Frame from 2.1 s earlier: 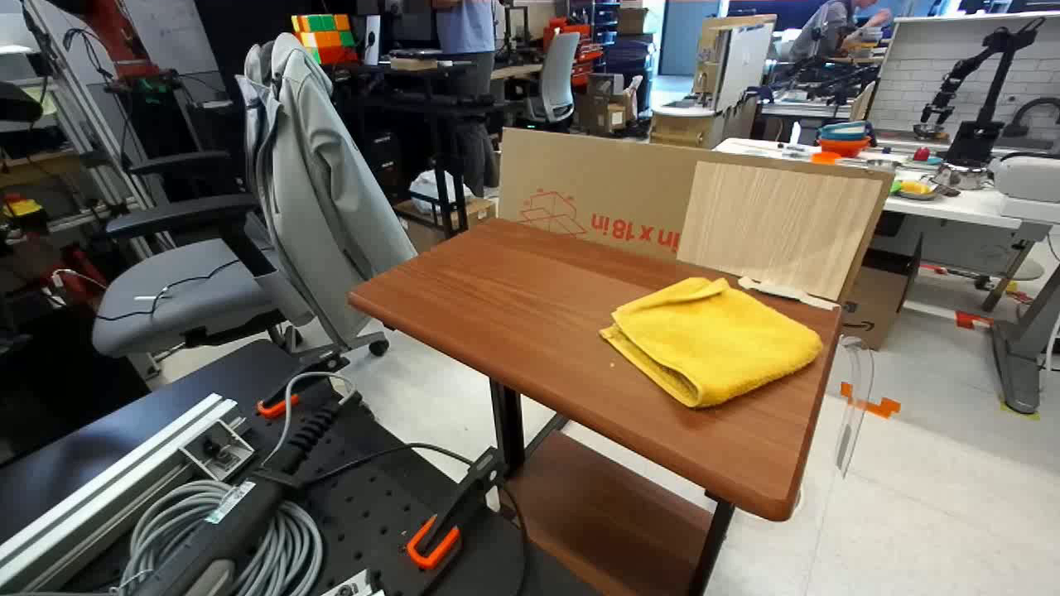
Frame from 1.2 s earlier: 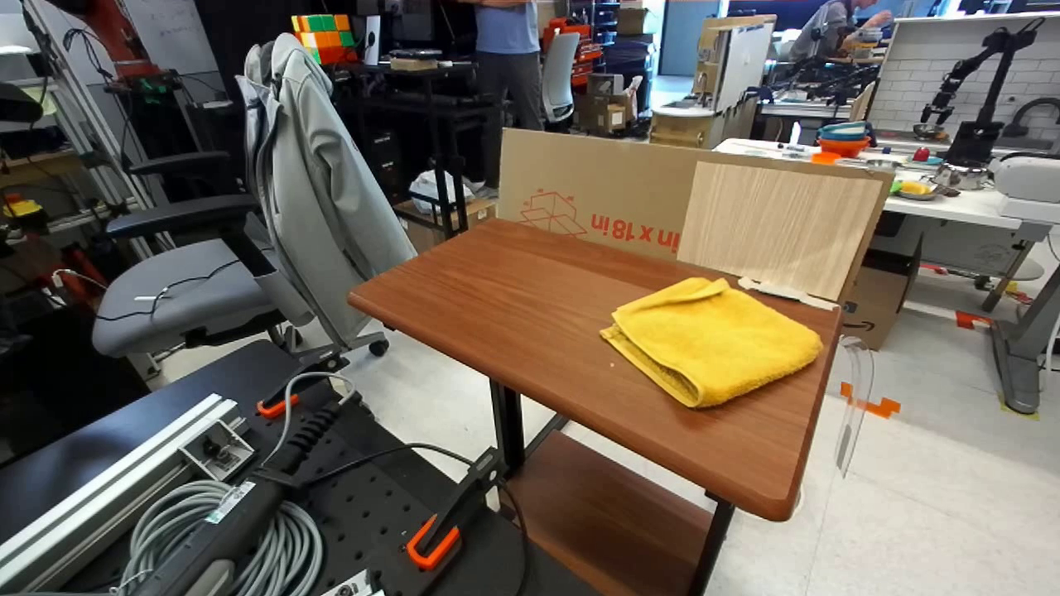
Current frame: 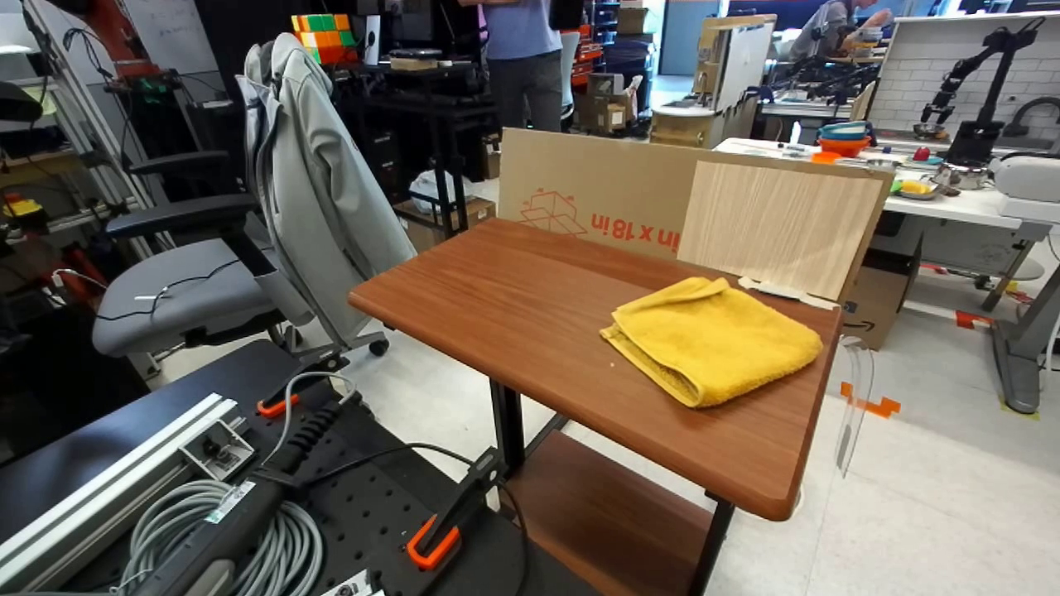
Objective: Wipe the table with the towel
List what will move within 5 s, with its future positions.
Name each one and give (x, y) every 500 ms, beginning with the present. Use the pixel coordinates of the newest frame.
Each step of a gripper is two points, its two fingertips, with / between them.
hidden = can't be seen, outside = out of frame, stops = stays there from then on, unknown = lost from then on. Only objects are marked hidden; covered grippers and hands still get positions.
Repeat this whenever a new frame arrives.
yellow towel: (712, 339) (712, 339) (712, 339) (712, 339) (712, 339) (712, 339) (724, 338) (742, 337) (787, 339) (798, 344) (784, 360)
gripper: (565, 28)/outside (721, 162)/(698, 114) (796, 257)/(800, 209) (767, 318)/(788, 284) (719, 265)/(736, 239) (729, 273)/(745, 243) (720, 313)/(735, 284) (706, 384)/(727, 353) (772, 384)/(806, 343) (781, 390)/(811, 347) (782, 414)/(796, 367)

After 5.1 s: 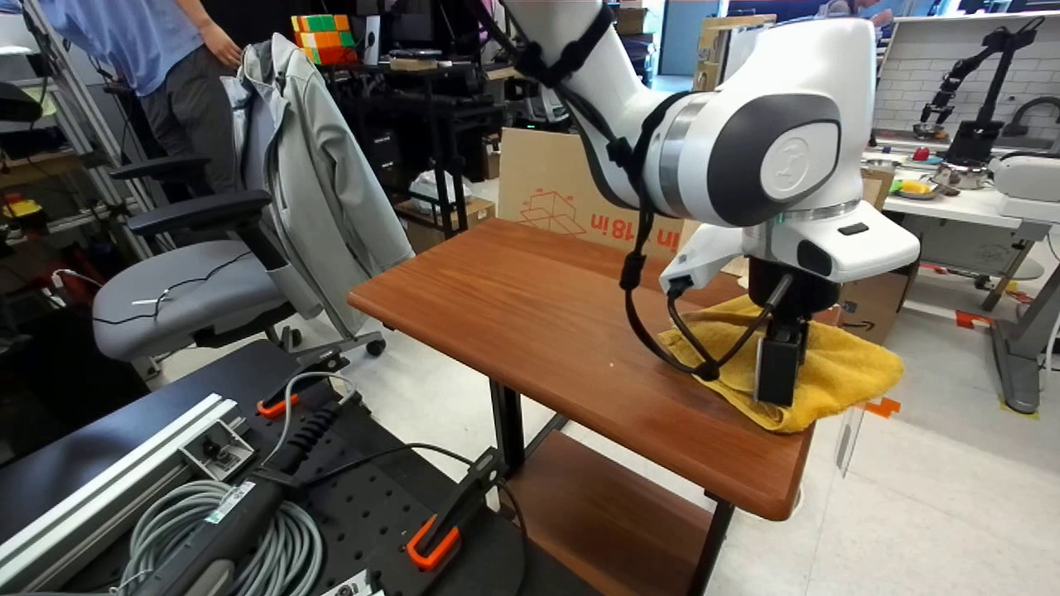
yellow towel: (782, 363) (695, 367) (599, 333) (615, 296) (629, 278) (551, 272) (520, 281) (522, 283) (473, 281) (445, 270) (469, 249)
gripper: (778, 416)/(789, 367) (714, 420)/(706, 367) (614, 378)/(604, 331) (616, 331)/(625, 291) (623, 314)/(635, 276) (556, 306)/(558, 269) (533, 314)/(529, 275) (545, 320)/(544, 283) (483, 314)/(473, 283) (456, 311)/(447, 282) (475, 280)/(481, 249)

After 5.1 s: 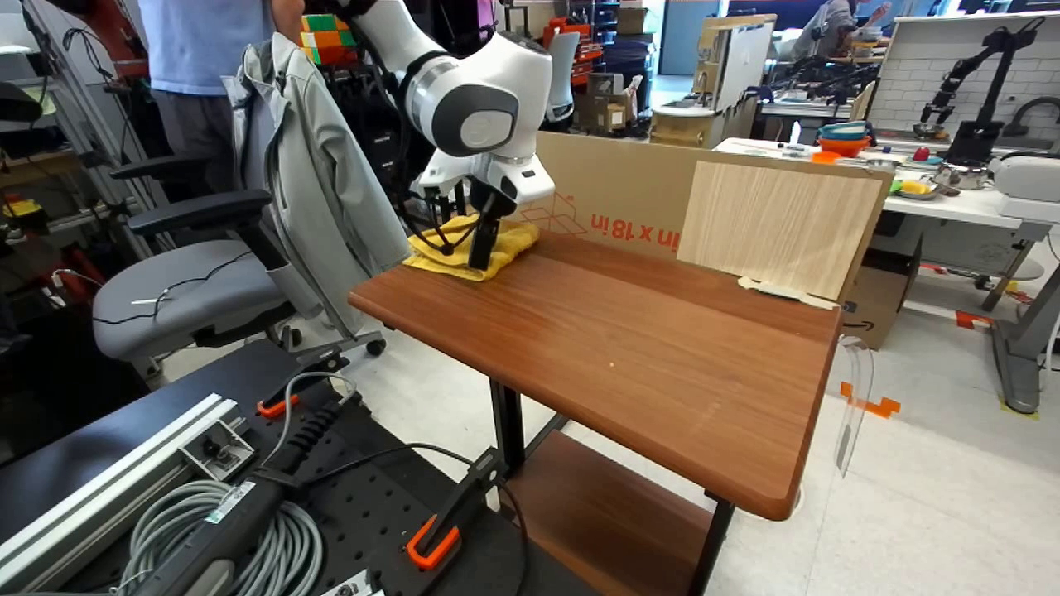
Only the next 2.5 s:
yellow towel: (472, 247) (517, 233) (636, 267) (692, 305) (674, 331) (666, 338)
gripper: (478, 275)/(485, 245) (515, 258)/(527, 228) (634, 295)/(652, 259) (701, 341)/(729, 303) (660, 355)/(676, 316) unknown

